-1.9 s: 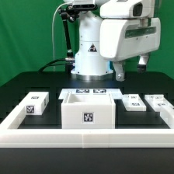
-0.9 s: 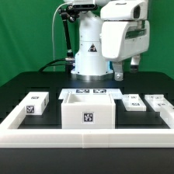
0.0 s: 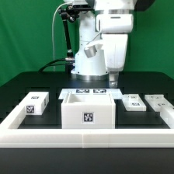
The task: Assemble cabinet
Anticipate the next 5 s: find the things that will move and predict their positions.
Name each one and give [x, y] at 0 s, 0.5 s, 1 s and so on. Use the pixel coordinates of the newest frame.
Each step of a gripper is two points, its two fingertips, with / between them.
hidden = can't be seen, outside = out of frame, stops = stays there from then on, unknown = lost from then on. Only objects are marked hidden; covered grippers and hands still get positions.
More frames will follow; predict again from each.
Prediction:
white cabinet body: [89, 111] [89, 111] [89, 111] [89, 111] [89, 111] [90, 111] [93, 111] [100, 112] [124, 115] [142, 119] [143, 119]
gripper: [112, 87]/[110, 79] [107, 91]/[102, 83] [99, 94]/[96, 85] [98, 103]/[95, 92] [98, 104]/[97, 96] [97, 101]/[97, 100] [97, 101]/[97, 100] [108, 100]/[107, 100] [129, 105]/[129, 104] [145, 108]/[145, 108] [146, 108]/[146, 108]

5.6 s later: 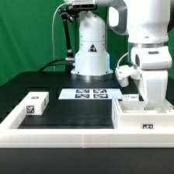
white cabinet door: [159, 103] [159, 103] [159, 103] [159, 103] [159, 103] [159, 103] [159, 103] [160, 103] [160, 101] [160, 97] [149, 92]
gripper: [149, 114]/[143, 103] [149, 115]/[142, 103] [151, 101]/[144, 90] [154, 95]/[149, 85] [155, 93]/[150, 85] [161, 101]/[155, 91] [163, 104]/[158, 96] [159, 103]/[158, 100] [159, 102]/[158, 101] [159, 95]/[158, 94] [148, 88]/[148, 87]

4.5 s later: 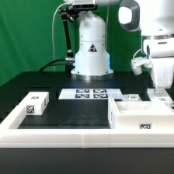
white cabinet door: [160, 97] [149, 92] [144, 91] [142, 92] [142, 94] [142, 94] [141, 91] [140, 92] stops
gripper: [159, 95]/[158, 94] [148, 88]/[148, 87] [137, 89]/[137, 88] [140, 89]/[139, 88] [141, 91]/[140, 90] [140, 91]/[140, 91] [139, 87]/[138, 87] [138, 89]/[138, 88] [137, 89]/[137, 89] [137, 90]/[137, 89] [139, 89]/[138, 88]

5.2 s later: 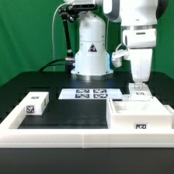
white cabinet body: [138, 119] [137, 119] [136, 119] [136, 119] [137, 119] [138, 119] [140, 119] [141, 119] stops
white cabinet door: [140, 92] [139, 92] [139, 93] [140, 96] [143, 99] [146, 102] [150, 106] [152, 108] [153, 108] [152, 106] [151, 105]
gripper: [138, 89]/[138, 88] [137, 88]/[137, 87] [137, 89]/[137, 88] [138, 93]/[138, 93] [138, 94]/[138, 93] [143, 98]/[143, 97] [147, 103]/[147, 102] [149, 104]/[149, 103] [150, 106]/[148, 102] [152, 110]/[147, 99] [152, 109]/[147, 98]

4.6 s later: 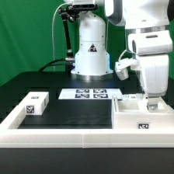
gripper: [152, 110]/[146, 99] [153, 107]/[147, 97] [149, 86]/[146, 79] [146, 87]/[143, 79] [142, 82]/[140, 75] [137, 82]/[135, 75] [135, 82]/[134, 75] [136, 92]/[134, 84] [137, 103]/[135, 94] [136, 101]/[135, 96] [136, 99]/[135, 98]

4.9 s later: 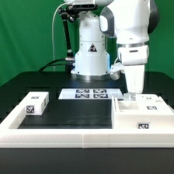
white cabinet door: [133, 102] [131, 98] [128, 94] [125, 91] [125, 91] [125, 91] [126, 93] [126, 93] [125, 92] stops
gripper: [136, 99]/[136, 98] [135, 98]/[135, 98] [133, 90]/[133, 89] [128, 88]/[128, 87] [129, 87]/[129, 86] [129, 87]/[129, 86] [129, 90]/[129, 89] [129, 89]/[130, 89] [127, 87]/[127, 87] [128, 88]/[128, 87] [127, 89]/[127, 88]

